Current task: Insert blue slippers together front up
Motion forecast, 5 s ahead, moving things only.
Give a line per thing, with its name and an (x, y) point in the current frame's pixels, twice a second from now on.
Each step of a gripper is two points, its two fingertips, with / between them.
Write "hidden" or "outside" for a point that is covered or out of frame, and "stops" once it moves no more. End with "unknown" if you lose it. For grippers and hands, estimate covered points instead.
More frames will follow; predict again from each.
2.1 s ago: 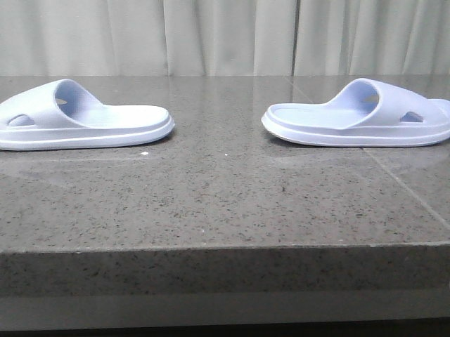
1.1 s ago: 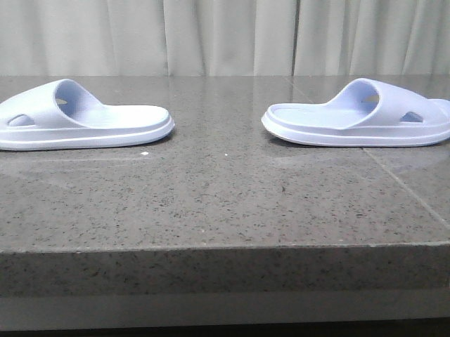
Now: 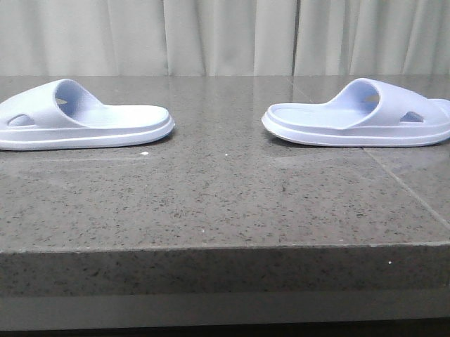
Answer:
light blue slipper: (79, 120) (79, 120) (79, 120) (79, 120) (79, 120) (79, 120) (81, 120) (88, 118) (96, 114) (100, 112) (100, 112)
left gripper: outside outside outside outside outside outside outside (9, 101)/(0, 111) (12, 78)/(2, 89) (14, 62)/(3, 73) (15, 62)/(3, 73)

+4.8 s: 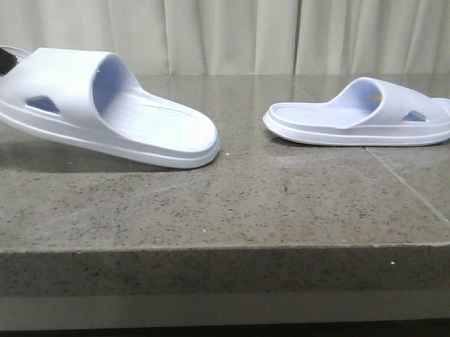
light blue slipper: (100, 112) (100, 112) (100, 112) (108, 110) (187, 123) (209, 124) (198, 125) (188, 126) (193, 125) (199, 124) (199, 126)
light blue slipper: (364, 118) (363, 117) (361, 114) (367, 88) (411, 27) (376, 50) (308, 77) (245, 103) (253, 101) (262, 98) (259, 99)
left gripper: (15, 62)/(3, 73) (15, 62)/(3, 73) (15, 62)/(3, 73) (22, 59)/(10, 71) (102, 87)/(85, 98) (130, 107)/(113, 117) (120, 109)/(103, 118) (111, 109)/(95, 119) (116, 108)/(100, 117) (122, 106)/(105, 115) (123, 95)/(92, 116)
right gripper: outside outside outside (434, 48)/(449, 62) outside outside outside (311, 95)/(329, 106) outside outside outside

